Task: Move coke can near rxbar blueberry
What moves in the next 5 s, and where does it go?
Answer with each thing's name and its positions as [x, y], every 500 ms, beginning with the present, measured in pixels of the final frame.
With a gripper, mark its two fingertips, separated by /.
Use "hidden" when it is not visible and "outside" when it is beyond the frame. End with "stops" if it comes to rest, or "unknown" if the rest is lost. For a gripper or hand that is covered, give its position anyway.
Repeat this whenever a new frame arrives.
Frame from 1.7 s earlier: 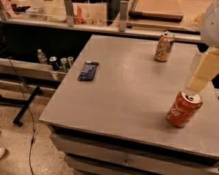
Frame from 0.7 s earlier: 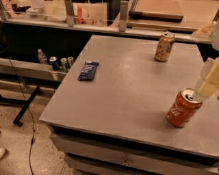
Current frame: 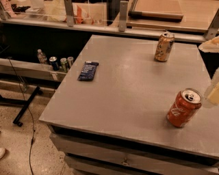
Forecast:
robot gripper: [205, 105]/[200, 48] [206, 111]/[204, 57] [209, 115]/[208, 64] [210, 119]/[211, 69] [207, 123]/[211, 76] [203, 126]/[210, 80] [198, 129]/[208, 84] [192, 130]/[204, 86] [185, 130]/[198, 85] [180, 131]/[192, 86] [175, 124]/[188, 92]

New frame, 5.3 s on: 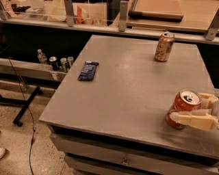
red coke can: [183, 109] [187, 99] [191, 90] [189, 83] [173, 84] [157, 83] [141, 81] [128, 70] [127, 68] [125, 66] [122, 65]
robot gripper: [171, 116]/[186, 97] [175, 105]/[190, 87] [180, 94]/[194, 76] [177, 87]/[191, 70] [162, 88]/[175, 71] [147, 87]/[159, 70] [132, 83]/[143, 68] [120, 73]/[130, 59] [118, 71]/[128, 56] [116, 69]/[126, 54] [113, 68]/[123, 53]

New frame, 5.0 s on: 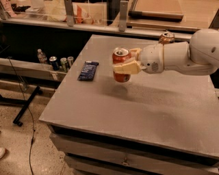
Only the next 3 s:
red coke can: [122, 65] [116, 63] [111, 62] [108, 61] [106, 61] [106, 62] [105, 63]
robot gripper: [113, 68]/[123, 53] [108, 66]/[116, 52] [102, 64]/[110, 51] [100, 63]/[108, 50] [98, 63]/[106, 50] [98, 69]/[108, 48] [99, 74]/[109, 46]

